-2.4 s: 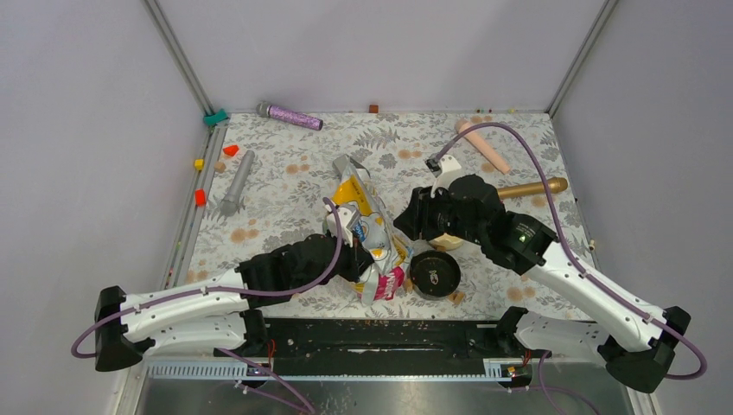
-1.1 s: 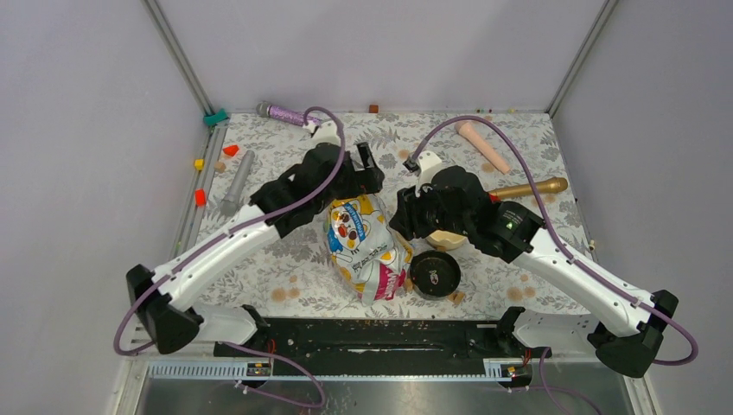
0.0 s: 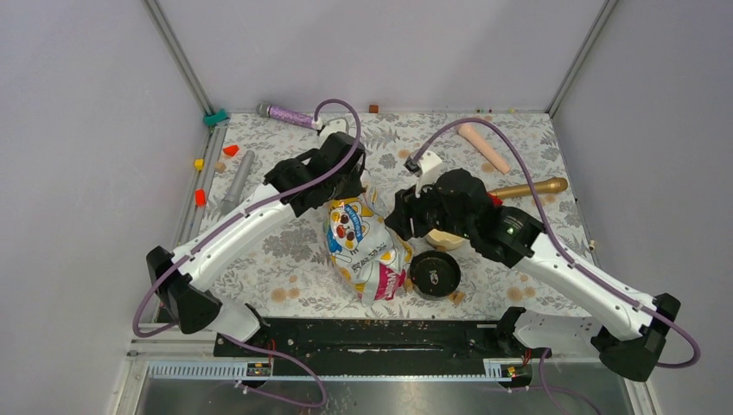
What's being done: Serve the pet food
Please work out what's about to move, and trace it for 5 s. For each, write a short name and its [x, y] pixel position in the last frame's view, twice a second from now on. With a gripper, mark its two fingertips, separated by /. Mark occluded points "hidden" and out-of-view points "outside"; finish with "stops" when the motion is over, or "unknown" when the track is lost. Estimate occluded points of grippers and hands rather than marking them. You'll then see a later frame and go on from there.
robot's right gripper: [385, 221]/[400, 211] [380, 217]/[396, 206] [377, 219]/[393, 208] [373, 220]/[388, 209] [374, 218]/[389, 207] [367, 214]/[382, 203] [354, 207]/[369, 196] stops

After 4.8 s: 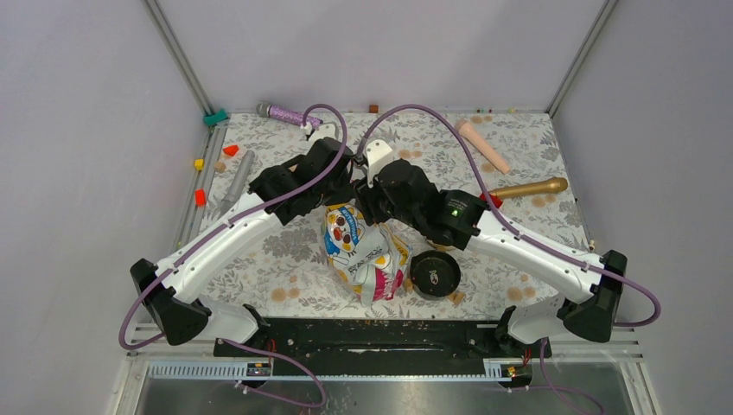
robot's left gripper: [351, 191]/[351, 191] [351, 191]/[351, 191] [351, 191]/[351, 191] [351, 191]/[351, 191] [351, 191]/[351, 191] [351, 191]/[352, 191] [351, 191]/[352, 191] [351, 191]/[352, 191] [349, 189]/[349, 189] [337, 186]/[337, 186] [329, 186]/[330, 186]
robot's right gripper: [357, 203]/[372, 192] [358, 204]/[374, 193] [355, 204]/[370, 193] [356, 204]/[371, 193] [356, 204]/[371, 193] [353, 205]/[368, 194] [355, 205]/[370, 194] [361, 206]/[375, 196] [376, 214]/[391, 203] [373, 244]/[387, 234] [383, 244]/[383, 244]

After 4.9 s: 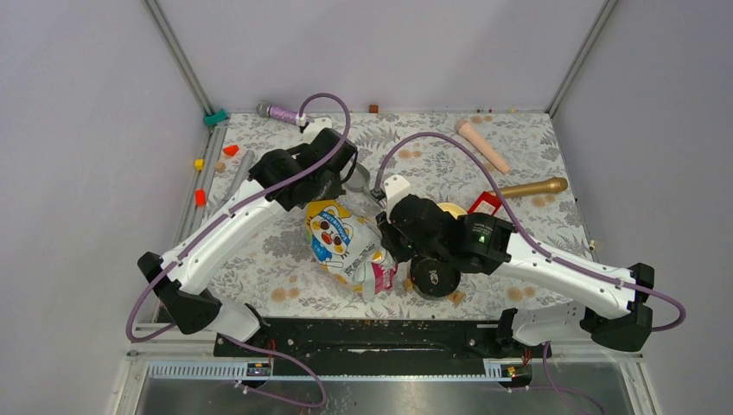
colorful pet food bag: [352, 246] [352, 248] [354, 251] [359, 247] [365, 240] stops
robot's left gripper: [330, 186]/[330, 186] [325, 190]/[325, 190] [322, 193]/[323, 193] [315, 180]/[328, 179] [297, 174]/[336, 175] [308, 181]/[346, 186] [306, 208]/[338, 205] [321, 201]/[345, 198] [329, 201]/[337, 199] [331, 202]/[333, 202] [331, 203]/[331, 203]
robot's right gripper: [383, 243]/[386, 241] [369, 257]/[369, 257] [375, 254]/[375, 254] [393, 237]/[394, 236] [407, 231]/[426, 214] [411, 232]/[433, 213] [372, 201]/[397, 180] [364, 190]/[390, 169] [365, 188]/[391, 167] [361, 190]/[386, 168] [355, 192]/[379, 166]

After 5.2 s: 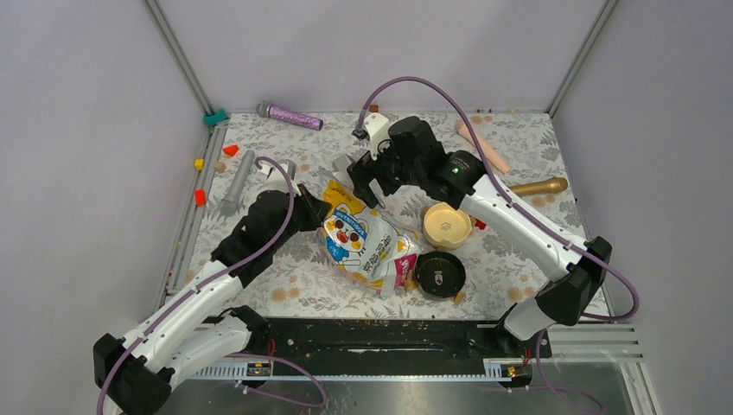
robot's left gripper: [330, 204]/[330, 204] [330, 205]/[330, 205] [329, 205]/[329, 205] [329, 206]/[329, 206] [328, 207]/[328, 207] [327, 207]/[327, 207] [325, 209]/[325, 209] [325, 211]/[325, 211] [332, 229]/[332, 229] [335, 239]/[335, 239] [332, 239]/[333, 239]
robot's right gripper: [356, 193]/[379, 168] [355, 189]/[379, 164] [357, 189]/[381, 164] [358, 195]/[382, 169] [363, 194]/[387, 168] [386, 213]/[411, 189] [415, 242]/[431, 228] [420, 236]/[420, 236] [381, 221]/[381, 221] [362, 201]/[362, 201] [359, 190]/[374, 176]

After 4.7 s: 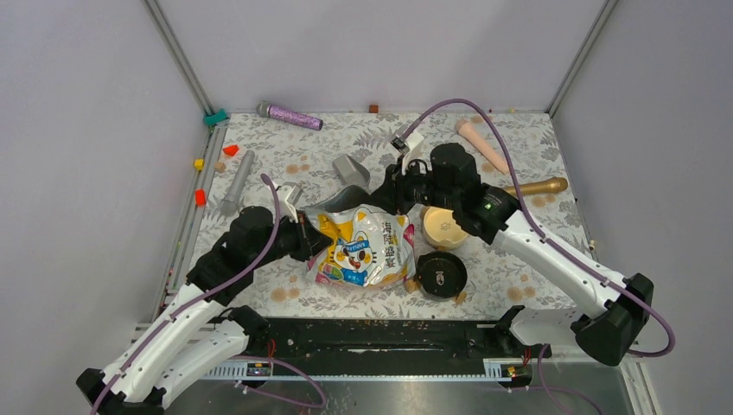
robot's left gripper: [333, 240]/[333, 240] [332, 239]/[332, 239] [322, 230]/[339, 232] [310, 212]/[336, 199] [320, 241]/[351, 220] [324, 230]/[337, 219] [326, 224]/[326, 223] [329, 184]/[330, 184] [308, 175]/[330, 172] [320, 213]/[357, 202] [329, 222]/[330, 221]
robot's right gripper: [368, 198]/[372, 195] [357, 196]/[372, 182] [371, 194]/[371, 194] [371, 204]/[371, 204] [376, 207]/[376, 207] [377, 209]/[377, 209] [385, 204]/[385, 204] [388, 217]/[388, 217] [391, 215]/[391, 215] [388, 216]/[388, 216] [397, 210]/[397, 210]

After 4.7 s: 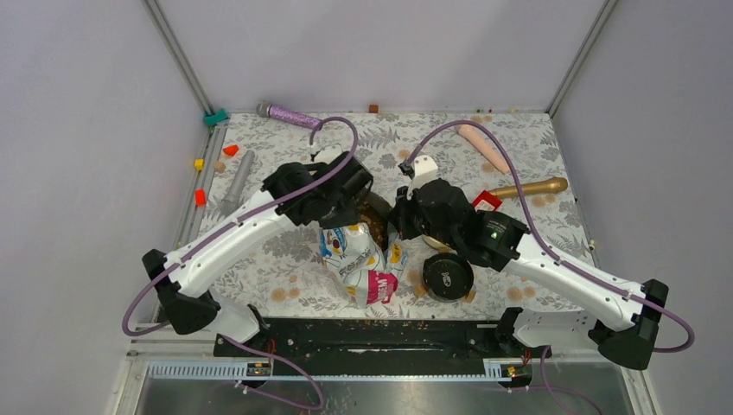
colorful pet food bag: [361, 245] [357, 237] [353, 228] stops
robot's left gripper: [344, 221]/[352, 219] [308, 212]/[309, 212] [309, 187]/[309, 187] [279, 191]/[317, 182] [246, 230]/[284, 219] [233, 248]/[268, 230] [231, 248]/[266, 229] [235, 245]/[269, 227] [239, 221]/[273, 203] [253, 210]/[286, 192] [262, 199]/[296, 182]
robot's right gripper: [389, 215]/[389, 215] [406, 203]/[406, 203] [393, 204]/[393, 204] [382, 210]/[411, 192] [438, 212]/[472, 207] [476, 219]/[511, 225] [480, 225]/[515, 234] [479, 219]/[514, 229] [505, 196]/[536, 214] [492, 194]/[521, 210] [443, 191]/[470, 196]

